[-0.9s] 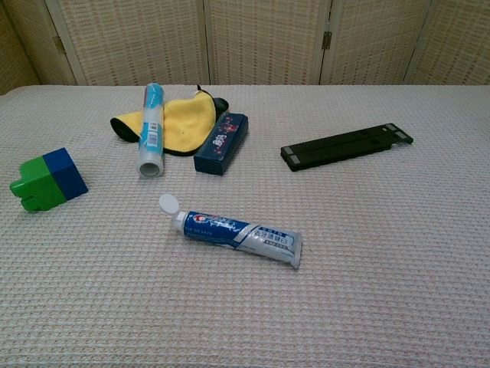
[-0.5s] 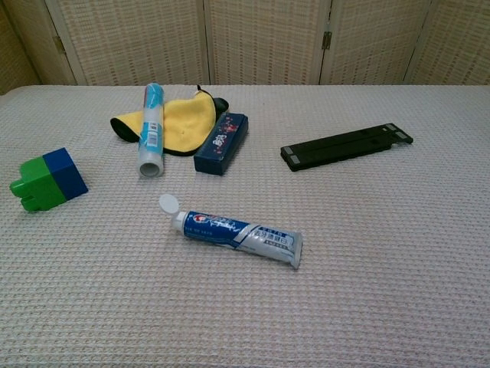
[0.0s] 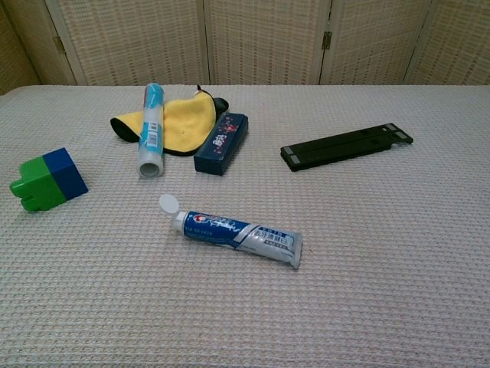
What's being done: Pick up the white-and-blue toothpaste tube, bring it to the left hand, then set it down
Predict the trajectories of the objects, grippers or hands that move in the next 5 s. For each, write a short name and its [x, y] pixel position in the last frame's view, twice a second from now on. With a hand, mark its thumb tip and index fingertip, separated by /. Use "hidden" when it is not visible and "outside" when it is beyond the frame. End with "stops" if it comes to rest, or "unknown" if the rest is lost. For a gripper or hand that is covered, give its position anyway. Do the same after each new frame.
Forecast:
white-and-blue toothpaste tube: [236, 235] [236, 235] [236, 235] [236, 235] [229, 230] [229, 230] [231, 231] [237, 229] [251, 203] [273, 149] [276, 137]
left robot hand: outside outside outside outside outside outside outside outside outside [100, 116]/[158, 94] [125, 135]/[184, 113]
right robot hand: outside [403, 232]/[344, 123] [292, 251]/[243, 156] [254, 257]/[211, 170] [261, 228]/[229, 151] [250, 248]/[210, 196] [236, 246]/[215, 224] [235, 243]/[221, 225] [243, 212]/[231, 192] [262, 158]/[250, 137] [265, 146]/[251, 125]

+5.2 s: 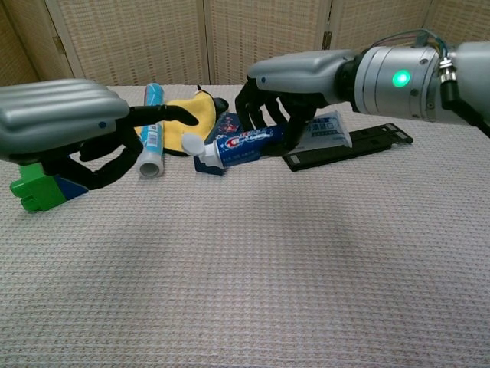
white-and-blue toothpaste tube: [273, 142] [268, 140] [263, 132] [257, 136] [229, 155] [182, 155] [155, 151] [158, 148] [185, 158] [252, 206] [256, 229]
left robot hand: [139, 146]/[198, 123] [136, 153]/[194, 129] [124, 146]/[177, 119] [103, 100]/[146, 78] [67, 21]/[115, 17] [66, 0]/[144, 0] [110, 0]/[181, 0] [127, 0]/[187, 0] [115, 5]/[174, 5] [84, 42]/[121, 39] [60, 91]/[74, 56]
right robot hand: [262, 152]/[248, 130] [257, 148]/[244, 127] [251, 140]/[240, 116] [246, 142]/[239, 117] [221, 159]/[219, 130] [172, 157]/[177, 126] [143, 151]/[151, 120] [146, 148]/[154, 116] [174, 159]/[177, 128] [247, 201]/[236, 177] [281, 175]/[246, 140]

